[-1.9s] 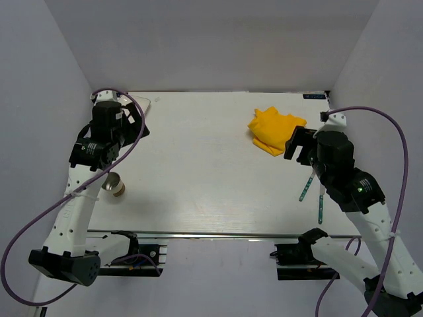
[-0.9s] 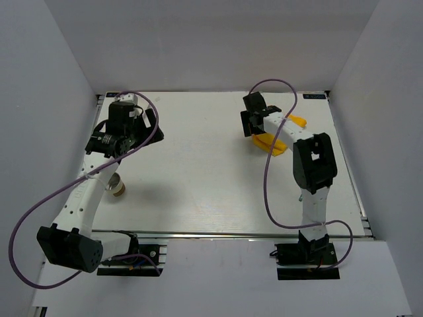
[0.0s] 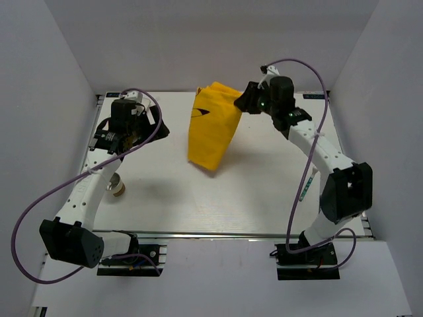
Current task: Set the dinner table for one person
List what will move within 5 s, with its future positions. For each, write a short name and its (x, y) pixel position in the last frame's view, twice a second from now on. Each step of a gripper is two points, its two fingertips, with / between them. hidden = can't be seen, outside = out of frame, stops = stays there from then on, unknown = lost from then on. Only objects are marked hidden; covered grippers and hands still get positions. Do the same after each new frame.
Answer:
yellow Pikachu placemat: (213, 124) (210, 157) (210, 157) (210, 157) (210, 157) (210, 157) (217, 146) (228, 155) (231, 158) (231, 158) (233, 155)
robot's left gripper: (148, 137)/(168, 131) (150, 145)/(170, 137) (133, 154)/(152, 141) (131, 155)/(151, 144) (134, 154)/(154, 144) (135, 154)/(155, 144) (144, 143)/(163, 133) (160, 145)/(177, 134) (167, 155)/(183, 143) (184, 176)/(200, 164) (203, 163)/(203, 163)
robot's right gripper: (235, 103)/(242, 103) (249, 151)/(266, 156) (192, 141)/(210, 139) (190, 152)/(203, 149) (187, 151)/(198, 148) (195, 150)/(195, 150) (242, 129)/(242, 129) (277, 166)/(296, 175) (252, 131)/(271, 132) (238, 130)/(249, 127) (241, 126)/(241, 126)

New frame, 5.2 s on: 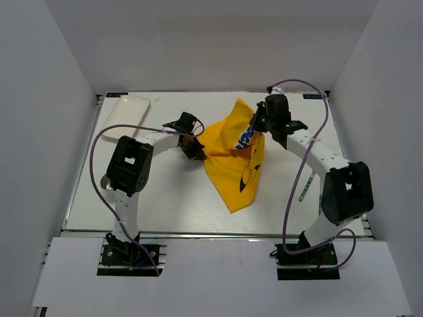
yellow Pikachu placemat: (234, 153) (230, 156) (227, 160) (227, 160) (228, 160) (228, 159) (231, 153) (240, 122) (229, 113) (231, 119) (233, 131)
robot's left gripper: (204, 159)/(204, 159) (180, 138)/(180, 138) (162, 141)/(179, 131) (171, 182)/(187, 167) (186, 200)/(199, 184) (189, 198)/(194, 190) (185, 172)/(185, 172) (168, 78)/(168, 78) (177, 60)/(177, 60) (174, 84)/(174, 84) (163, 156)/(177, 143)
robot's right gripper: (252, 122)/(252, 122) (286, 174)/(286, 174) (274, 176)/(286, 189) (282, 178)/(289, 187) (289, 182)/(289, 182) (287, 174)/(287, 174) (285, 166)/(285, 166) (313, 96)/(313, 96) (284, 68)/(284, 68) (285, 93)/(285, 93) (276, 155)/(293, 162)

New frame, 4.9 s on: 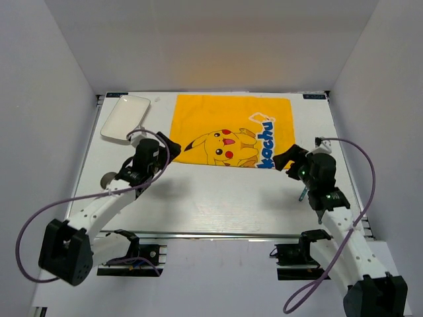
white rectangular plate: (126, 118) (126, 118) (126, 118) (126, 118) (126, 118) (126, 118) (126, 118) (126, 118) (126, 118) (128, 111) (151, 100)
robot's left gripper: (164, 157)/(179, 145) (173, 136)/(190, 123) (182, 150)/(198, 141) (183, 151)/(199, 141) (182, 153)/(198, 143) (178, 145)/(195, 136) (138, 128)/(151, 112) (110, 134)/(117, 116) (114, 146)/(119, 132) (117, 129)/(117, 129) (121, 124)/(121, 124)
robot's right gripper: (274, 156)/(291, 163) (268, 135)/(286, 142) (268, 150)/(286, 157) (269, 145)/(287, 151) (269, 143)/(286, 149) (268, 137)/(286, 143) (257, 126)/(272, 129) (244, 154)/(252, 150) (246, 165)/(252, 157) (247, 165)/(254, 159) (249, 163)/(258, 158)

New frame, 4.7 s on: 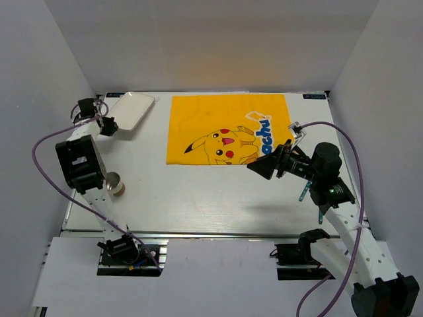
white rectangular plate: (130, 111) (166, 92) (205, 88) (233, 108) (234, 118) (235, 125) stops
robot's left gripper: (117, 128)/(117, 128) (124, 107)/(124, 107) (187, 96)/(187, 96) (205, 110)/(205, 110) (211, 120)/(211, 120) (210, 125)/(210, 125) (210, 126)/(210, 126) (207, 129)/(213, 125) (182, 109)/(197, 98) (113, 168)/(127, 149) (105, 198)/(114, 177)
robot's right gripper: (248, 164)/(256, 159) (250, 162)/(260, 158) (263, 142)/(280, 146) (275, 146)/(294, 150) (275, 153)/(294, 158) (275, 154)/(294, 159) (275, 154)/(294, 158) (273, 156)/(292, 160) (270, 154)/(288, 157) (255, 156)/(271, 158) (241, 162)/(254, 161)

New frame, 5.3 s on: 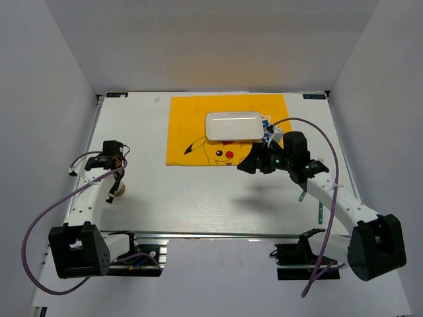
metal cup: (114, 184) (137, 170) (169, 151) (213, 145) (218, 145) (238, 118) (268, 94) (269, 98) stops
robot's left gripper: (105, 199)/(111, 180) (114, 190)/(114, 190) (163, 155)/(164, 155) (205, 146)/(206, 146) (210, 146)/(211, 146) (182, 137)/(202, 128) (162, 162)/(184, 157) (164, 163)/(186, 158) (161, 167)/(184, 164) (153, 180)/(176, 179) (153, 179)/(176, 178)
robot's right gripper: (237, 166)/(250, 165) (237, 165)/(252, 163) (219, 140)/(236, 139) (220, 136)/(238, 137) (225, 139)/(225, 139) (248, 118)/(248, 118) (282, 96)/(282, 96) (281, 99)/(281, 99) (278, 88)/(294, 95) (304, 164)/(321, 176) (311, 184)/(328, 198)

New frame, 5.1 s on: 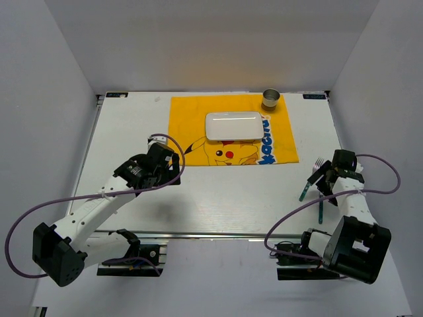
green-handled knife: (321, 196) (321, 196) (321, 197) (307, 174) (283, 139) (280, 126) (280, 134) stops
robot's left gripper: (153, 179)/(176, 178) (154, 179)/(177, 179) (154, 179)/(177, 179) (150, 179)/(173, 177) (155, 174)/(177, 174) (159, 175)/(181, 176) (160, 176)/(182, 177) (161, 175)/(183, 177) (161, 175)/(183, 176) (154, 175)/(176, 174) (153, 175)/(176, 173)
robot's right gripper: (313, 185)/(330, 200) (314, 193)/(326, 202) (320, 197)/(320, 197) (318, 166)/(319, 166) (283, 137)/(284, 137) (281, 128)/(282, 128) (280, 137)/(281, 137) (279, 137)/(282, 137) (274, 134)/(290, 137) (299, 175)/(314, 183) (308, 182)/(308, 182)

